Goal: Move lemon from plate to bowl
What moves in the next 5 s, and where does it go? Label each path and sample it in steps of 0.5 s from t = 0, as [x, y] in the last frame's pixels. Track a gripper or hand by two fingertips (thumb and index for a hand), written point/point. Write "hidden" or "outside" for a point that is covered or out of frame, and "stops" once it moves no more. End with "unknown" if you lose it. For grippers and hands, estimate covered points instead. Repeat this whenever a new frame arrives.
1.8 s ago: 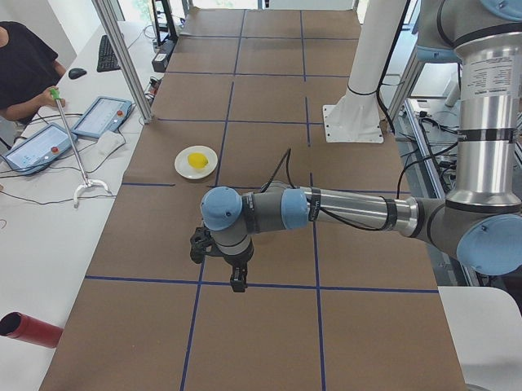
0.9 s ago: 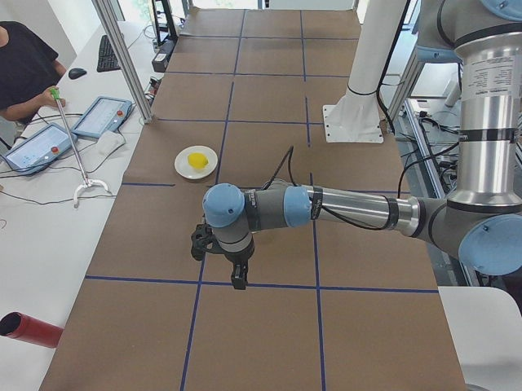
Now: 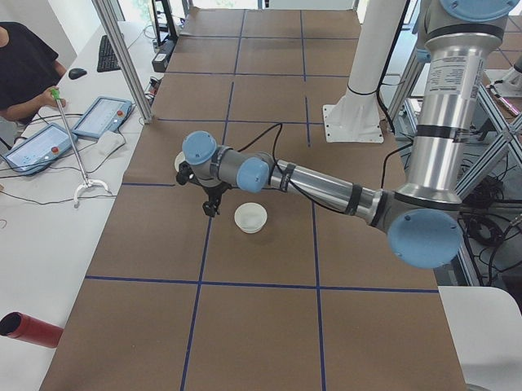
yellow lemon: hidden [197, 160] [197, 160] [197, 160] [197, 159] [196, 157] [196, 156] [210, 163] [224, 180] [237, 197] [251, 215]
black robot gripper: [210, 217]/[213, 210] [200, 180]/[202, 172] [194, 167]/[196, 158] [190, 166]/[193, 157] [190, 166]/[193, 156] [192, 165]/[195, 155] [194, 164]/[196, 153] [210, 173]/[212, 161] [223, 191]/[225, 178] [237, 208]/[239, 196] [250, 226]/[252, 213]
human hand with wristwatch on the right: outside [52, 77]/[57, 79] [42, 59]/[44, 58] [25, 33]/[24, 25] [21, 26]/[19, 17] stops

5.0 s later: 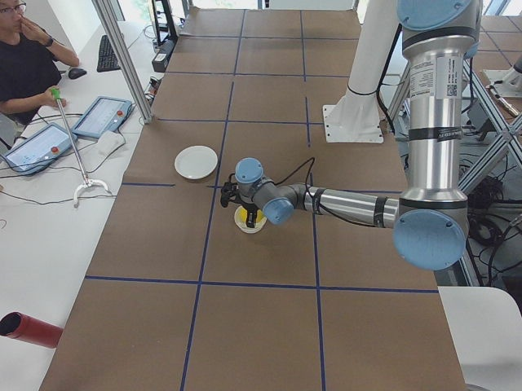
black robot gripper: [250, 226]/[252, 213] [249, 231]/[251, 216] [250, 249]/[252, 234] [253, 273]/[254, 261] [256, 298]/[257, 287] [257, 303]/[258, 293] [257, 298]/[258, 288] [255, 294]/[257, 284] [253, 291]/[254, 281] stops

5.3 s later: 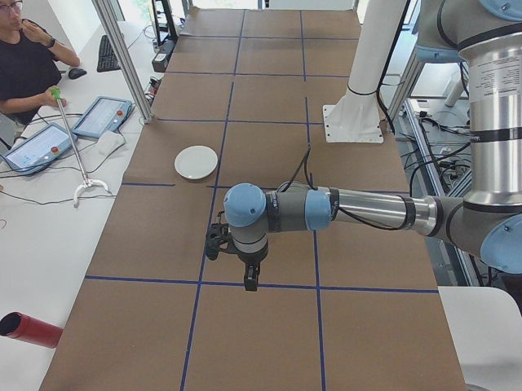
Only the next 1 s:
black robot gripper: [250, 290]/[252, 280] [245, 290]/[246, 281] [239, 291]/[241, 281]

